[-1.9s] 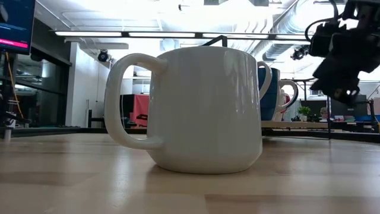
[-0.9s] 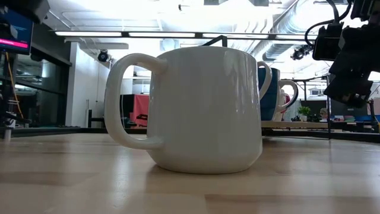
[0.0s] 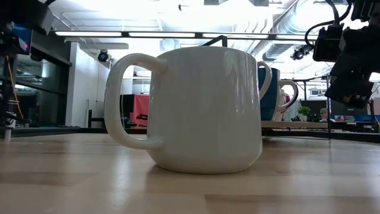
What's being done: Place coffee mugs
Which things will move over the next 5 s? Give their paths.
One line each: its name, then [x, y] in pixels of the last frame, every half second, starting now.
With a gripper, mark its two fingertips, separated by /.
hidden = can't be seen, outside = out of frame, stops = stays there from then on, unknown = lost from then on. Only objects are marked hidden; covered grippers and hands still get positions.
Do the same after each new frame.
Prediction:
gray and white patterned mug: hidden hidden hidden hidden hidden hidden hidden [11, 97] [29, 94] [41, 96] [53, 98]
robot's left gripper: outside outside [1, 89]/outside [2, 89]/outside outside outside outside [14, 106]/[13, 105] [65, 106]/[65, 106] [71, 107]/[71, 107] [72, 107]/[71, 107]
robot's right gripper: [332, 77]/[328, 94] [333, 77]/[328, 94] [334, 76]/[330, 94] [336, 76]/[331, 94] [339, 75]/[333, 94] [344, 74]/[338, 93] [348, 73]/[342, 93] [349, 76]/[344, 95] [348, 78]/[343, 97] stops

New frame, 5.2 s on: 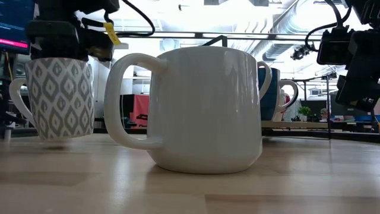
gray and white patterned mug: [56, 99] [54, 98] [52, 97] [100, 42] [172, 19] [165, 15] [159, 0] [124, 0] [51, 0] [96, 0] [194, 0]
robot's left gripper: [72, 107]/[71, 107] [72, 107]/[71, 107] [69, 107]/[69, 107] [115, 55]/[115, 55] [181, 31]/[181, 31] [169, 24]/[169, 24] outside outside outside [110, 12]/[109, 11] [207, 36]/[207, 36]
robot's right gripper: [349, 80]/[343, 99] [349, 80]/[343, 99] [349, 80]/[343, 99] [345, 83]/[340, 100] [347, 83]/[342, 101] [358, 101]/[354, 116] [359, 103]/[355, 118] [357, 100]/[354, 116] [356, 99]/[354, 115] stops

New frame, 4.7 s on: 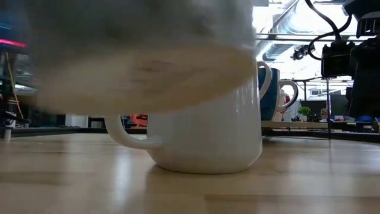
gray and white patterned mug: [137, 0] [232, 0] [209, 5] [187, 11] [159, 28] [132, 66] [124, 83] [126, 92] [134, 96] [141, 100] [142, 101]
robot's left gripper: [163, 20]/[163, 19] [223, 35]/[223, 34] [205, 57]/[205, 57] [205, 62]/[205, 62] [193, 55]/[192, 55] [166, 76]/[165, 75] [179, 83]/[178, 80] [181, 86]/[178, 73] [199, 40]/[200, 10] outside outside

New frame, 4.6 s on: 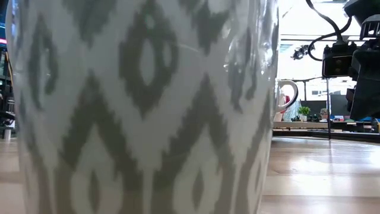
robot's left gripper: outside outside outside [80, 65]/[76, 61] [95, 85]/[89, 81] [101, 90]/[97, 86] [98, 92]/[95, 88] stops
robot's right gripper: [358, 101]/[355, 117] [350, 100]/[348, 115] [336, 76]/[330, 94] [275, 1]/[270, 18] outside/[243, 9] outside/[209, 6] [212, 38]/[202, 51] [201, 51]/[194, 60] [211, 59]/[202, 70] [193, 62]/[189, 68] [190, 85]/[187, 90]

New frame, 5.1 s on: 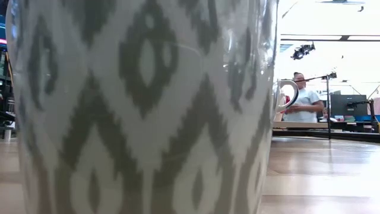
gray and white patterned mug: [142, 101] [142, 101] [142, 101] [142, 101] [142, 101] [182, 98] stops
robot's right gripper: [191, 90]/[188, 94] [194, 93]/[190, 97] [198, 91]/[192, 97] [206, 111]/[201, 115] [206, 122]/[203, 123] [194, 119]/[194, 119] [153, 48]/[153, 48] outside [231, 17]/[231, 17] [255, 47]/[255, 47] [289, 69]/[289, 69]

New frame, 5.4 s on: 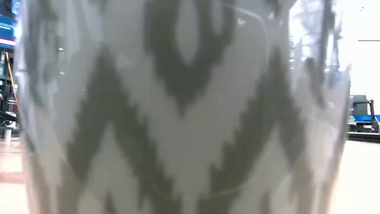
robot's right gripper: [294, 89]/[294, 89] [301, 102]/[301, 102] [295, 103]/[297, 103] [290, 102]/[297, 101] [288, 77]/[297, 76] [311, 78]/[320, 76] [307, 97]/[313, 96] [295, 99]/[300, 99] [300, 97]/[305, 96] [287, 97]/[292, 97] [278, 97]/[282, 97]

